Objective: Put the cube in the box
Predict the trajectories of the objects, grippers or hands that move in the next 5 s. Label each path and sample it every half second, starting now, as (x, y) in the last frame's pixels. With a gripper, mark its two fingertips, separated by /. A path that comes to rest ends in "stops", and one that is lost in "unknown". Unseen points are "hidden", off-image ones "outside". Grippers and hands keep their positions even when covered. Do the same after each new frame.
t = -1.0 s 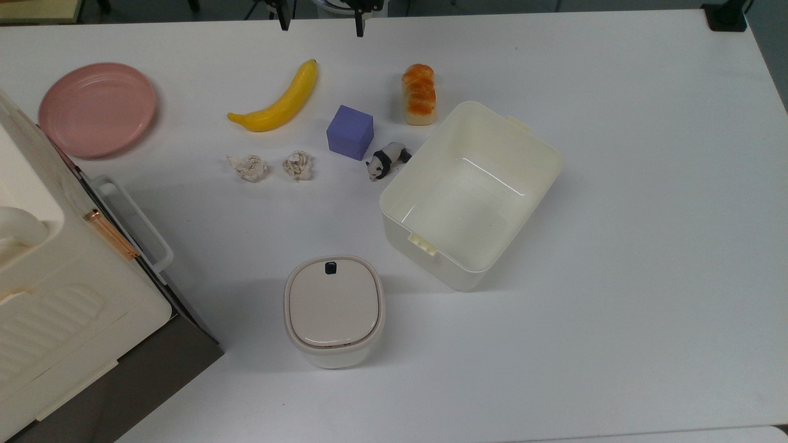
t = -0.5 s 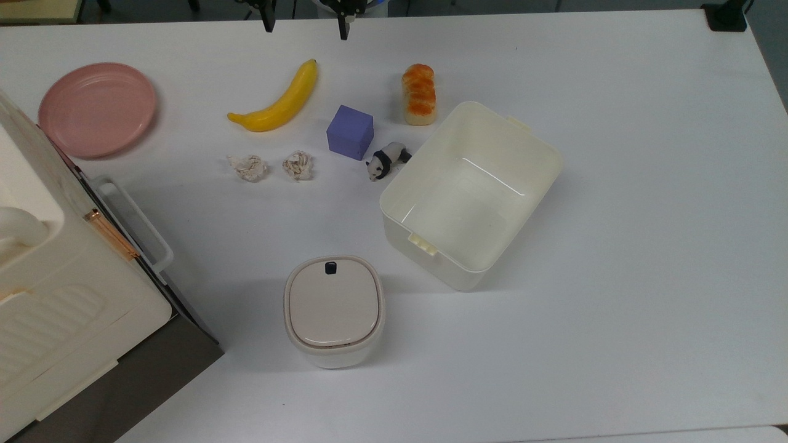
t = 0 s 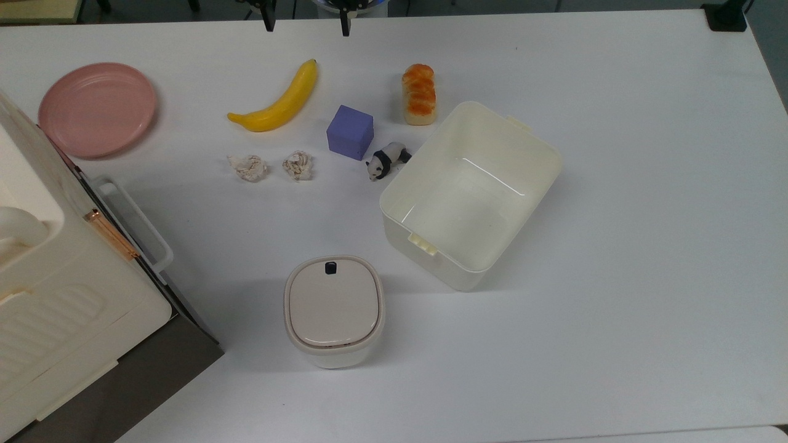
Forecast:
purple cube: (350, 132) (350, 132) (350, 132) (350, 132) (350, 132) (350, 132) (350, 132) (350, 136) (349, 141) (351, 137) (367, 132)
gripper: (274, 26)/(343, 31) (280, 37)/(339, 13) (298, 80)/(336, 44) (318, 103)/(346, 63) (328, 134)/(350, 94) (331, 140)/(353, 100) (330, 143)/(349, 107) (333, 138)/(345, 117) (332, 141)/(345, 121) (309, 126)/(330, 110) (342, 109)/(377, 105)

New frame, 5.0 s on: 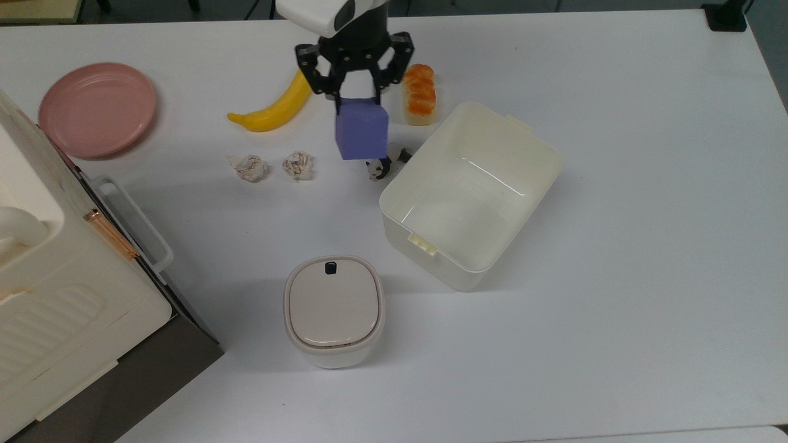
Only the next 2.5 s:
purple cube: (361, 129) (446, 167) (458, 246) stops
gripper: (337, 108)/(371, 104) (430, 139)/(462, 137) (434, 136)/(499, 130) (391, 113)/(456, 114) (283, 31)/(352, 44) (281, 31)/(348, 43)

